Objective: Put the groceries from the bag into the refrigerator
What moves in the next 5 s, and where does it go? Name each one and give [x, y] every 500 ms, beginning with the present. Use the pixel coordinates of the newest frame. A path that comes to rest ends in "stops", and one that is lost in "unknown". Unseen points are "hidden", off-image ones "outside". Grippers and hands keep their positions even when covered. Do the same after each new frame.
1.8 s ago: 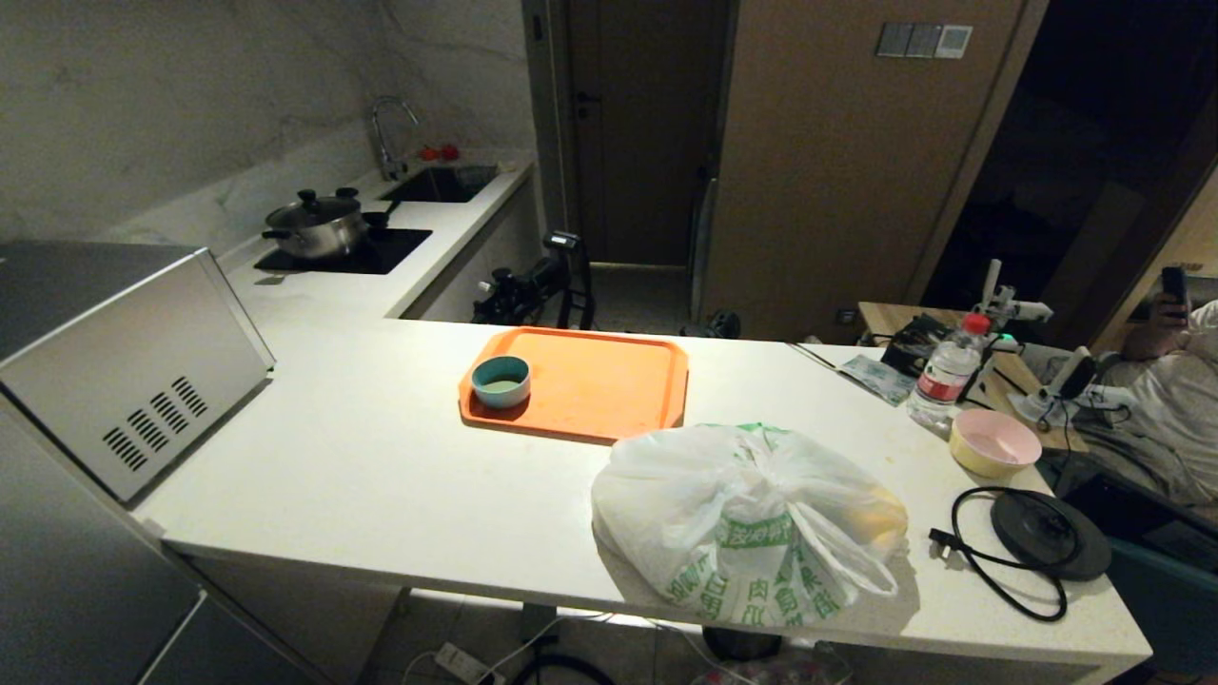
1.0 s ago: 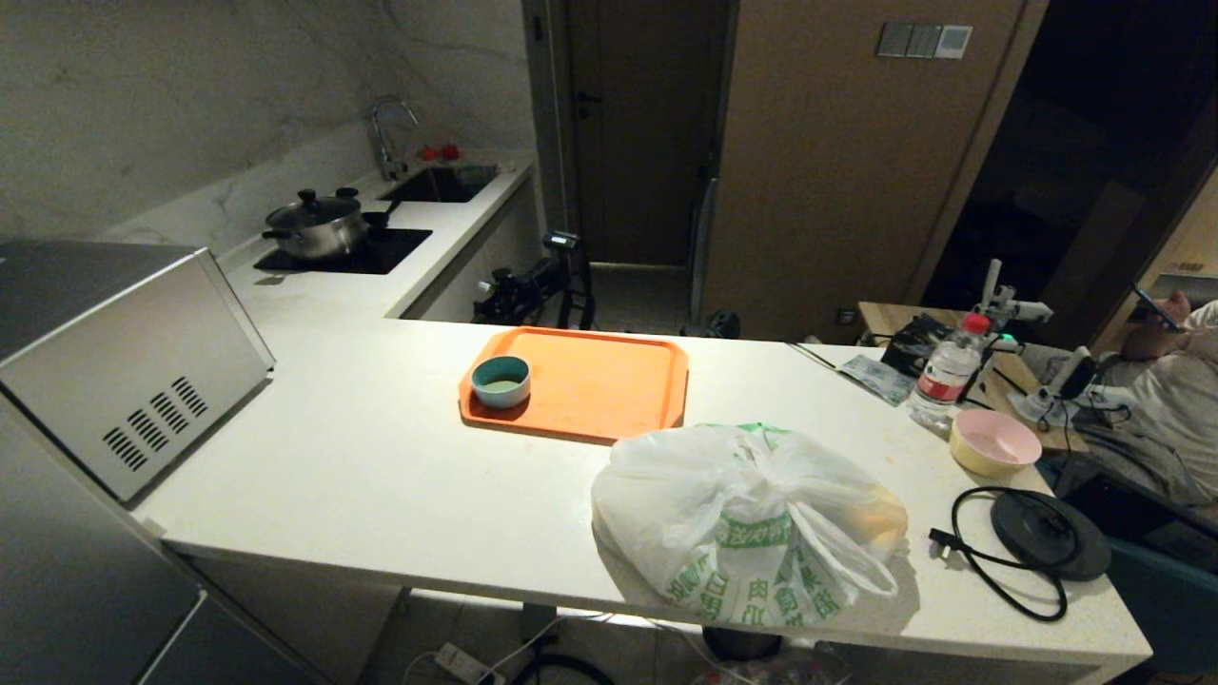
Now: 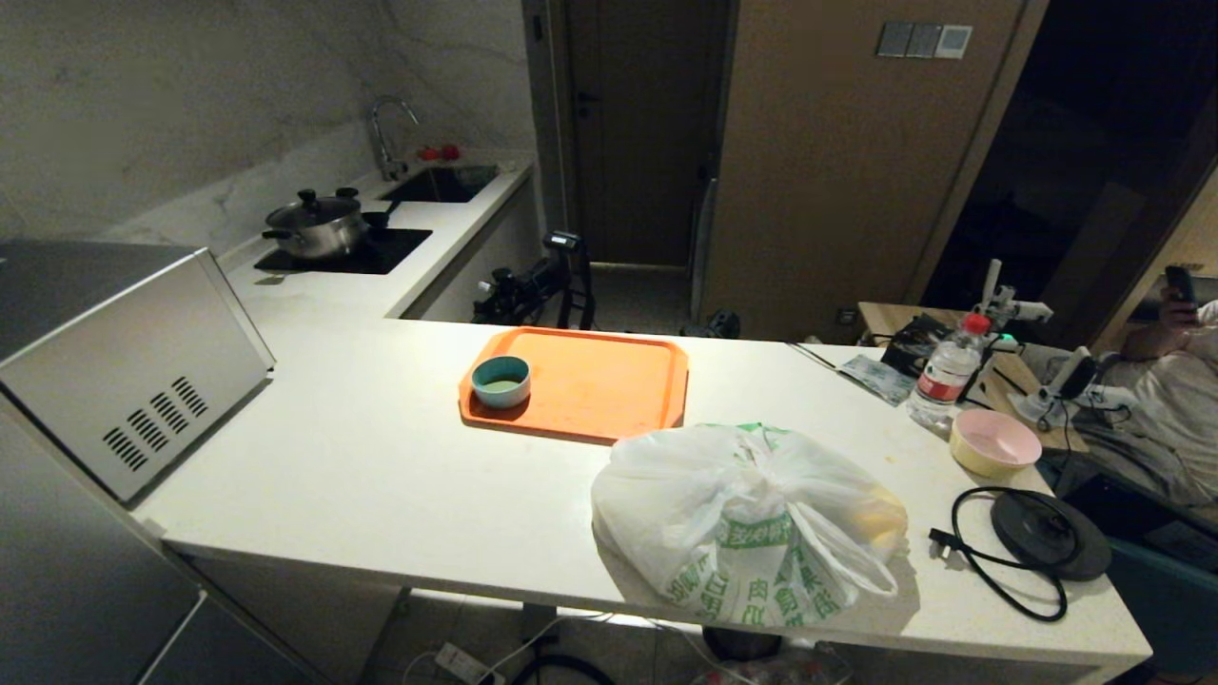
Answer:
robot's left gripper: outside outside [147, 622] [422, 486] [575, 558] [651, 590] [669, 606] stops
robot's right gripper: outside outside [1202, 623] [1016, 482] [944, 462] [896, 455] [862, 468] [839, 452] [822, 441] [811, 450] [813, 456]

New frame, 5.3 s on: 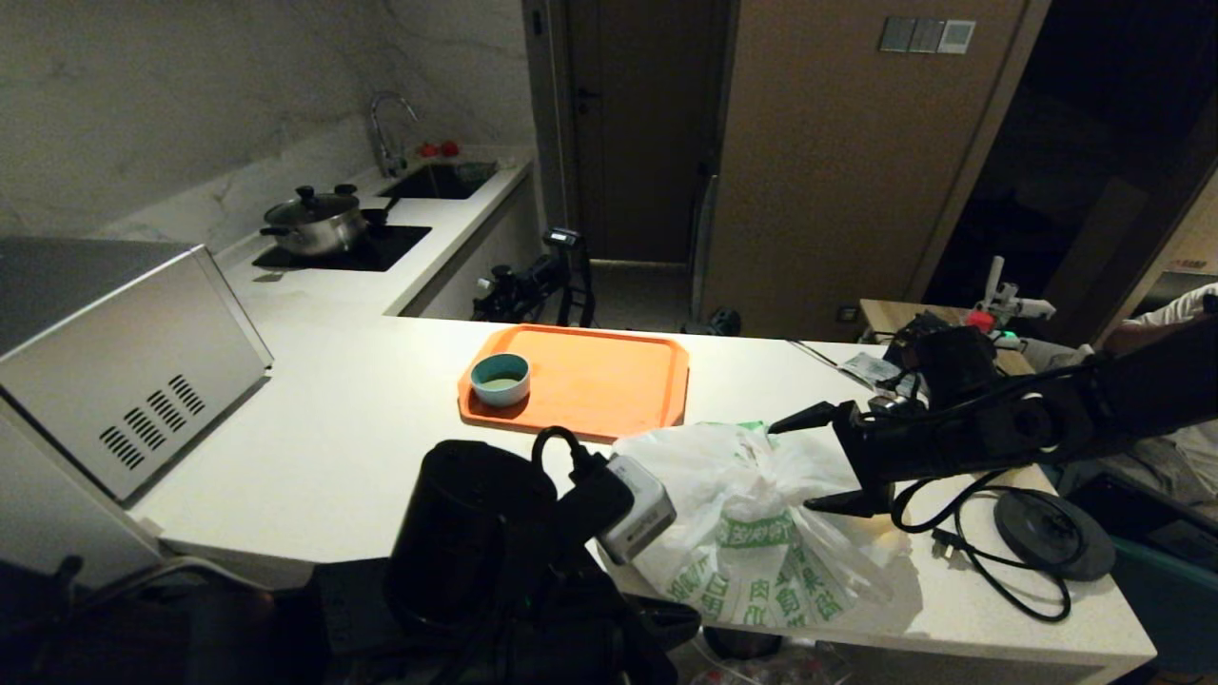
robot's left gripper: [670, 606] [670, 607] [671, 610] [671, 611] [666, 622] [714, 629] [848, 672] [848, 559] [820, 502] [798, 489] [791, 495]

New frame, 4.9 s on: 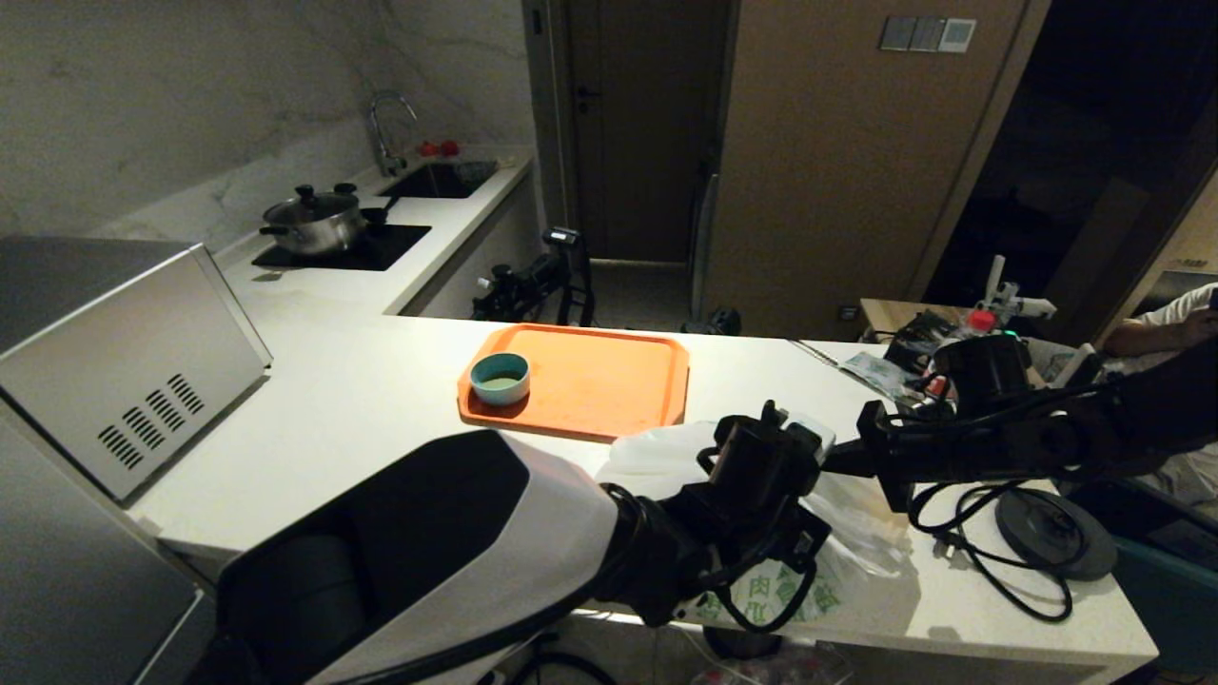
robot's left gripper: [793, 496] [780, 482] [753, 466] [733, 439] [692, 407] [644, 401] [602, 398] [583, 397] [594, 409] [674, 445] [705, 466]
robot's right gripper: [834, 457] [843, 456] [852, 461] [852, 464] [852, 462] [848, 455] [858, 450] [862, 443] [858, 427] [842, 400] [796, 401]

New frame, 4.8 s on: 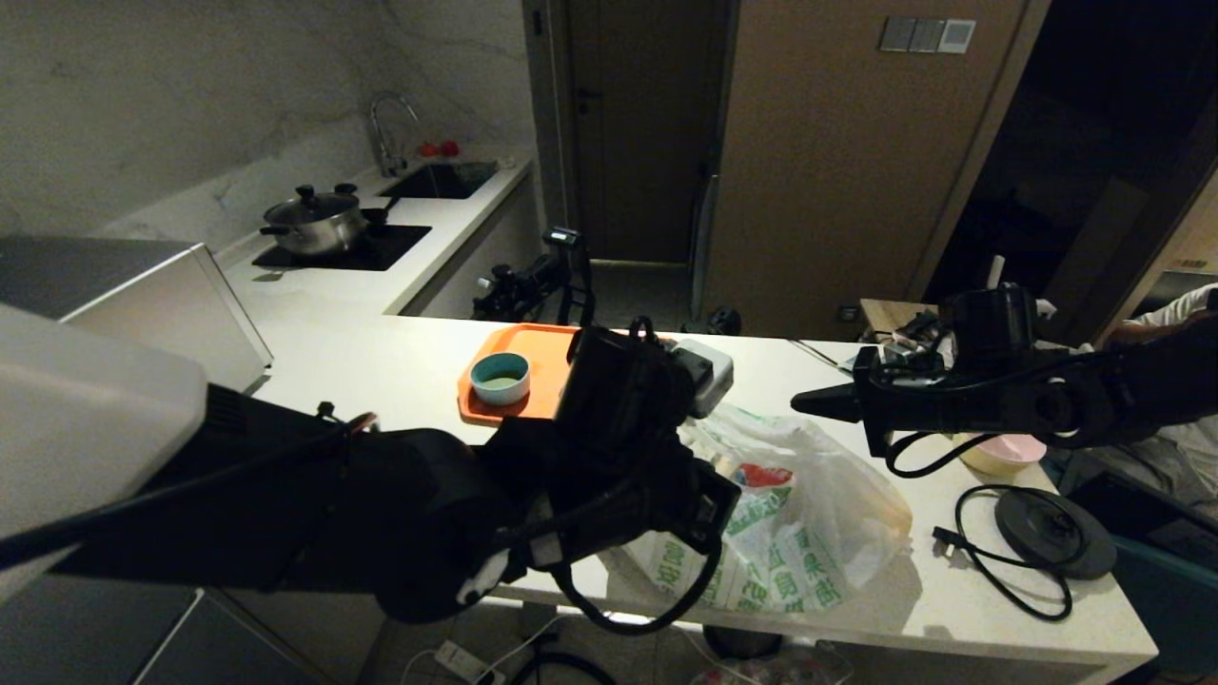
robot's left gripper: [697, 461] [706, 462] [718, 454] [738, 486] [776, 502] [773, 500] [760, 501] [759, 500] [766, 498] stops
robot's right gripper: [820, 399] [777, 411] [779, 436] [809, 455] [858, 462] [864, 442] [870, 438] [867, 437] [865, 438] stops

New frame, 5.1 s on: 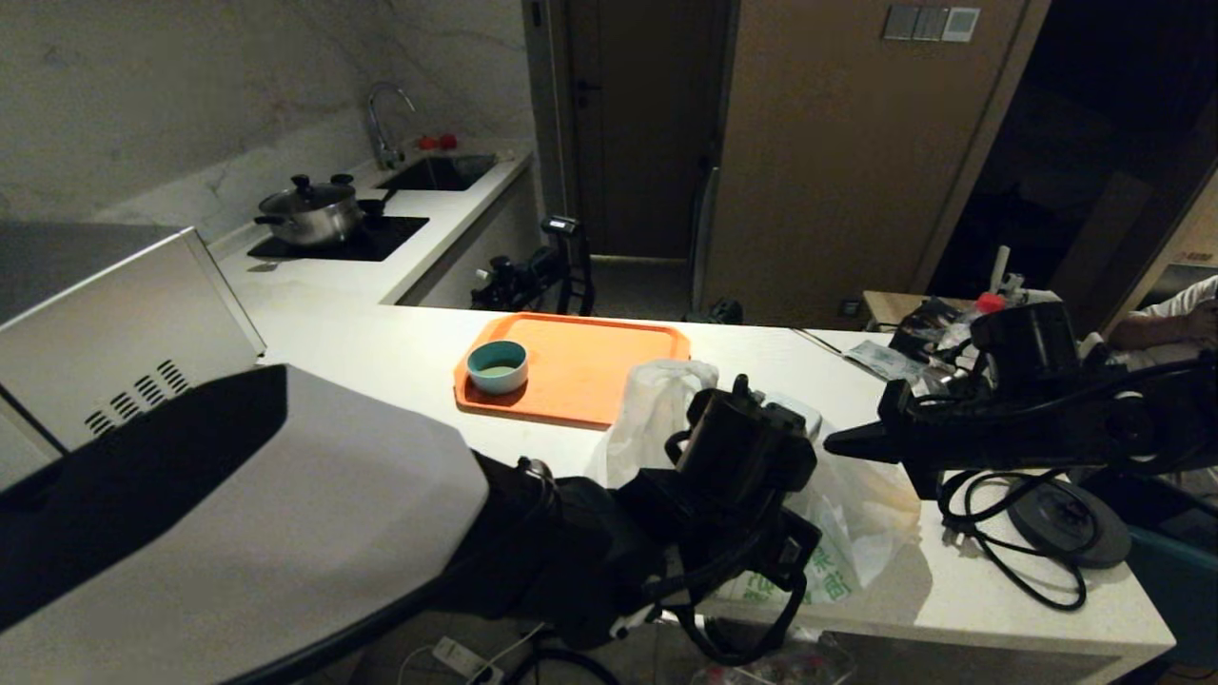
robot's left gripper: [771, 500] [778, 499] [779, 498] [785, 490] [809, 460] [806, 453] [781, 443] [732, 425] [676, 403] [639, 402] [626, 401]
robot's right gripper: [855, 441] [850, 442] [850, 442] [843, 441] [807, 439] [821, 460] [852, 475] [875, 474] [869, 449] [837, 430] [801, 422]

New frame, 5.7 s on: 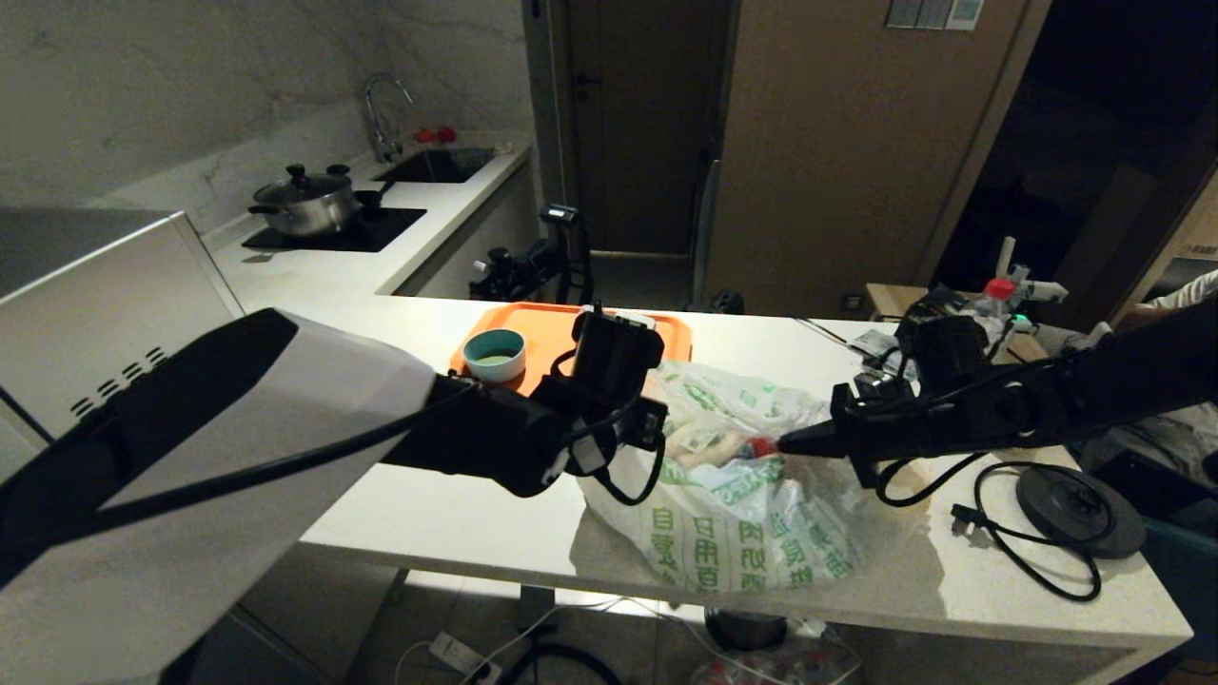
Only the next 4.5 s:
robot's right gripper: [806, 439] [845, 442] [888, 429] [863, 413] [816, 421] [813, 404] [847, 386] [820, 373] [783, 391] [774, 397]

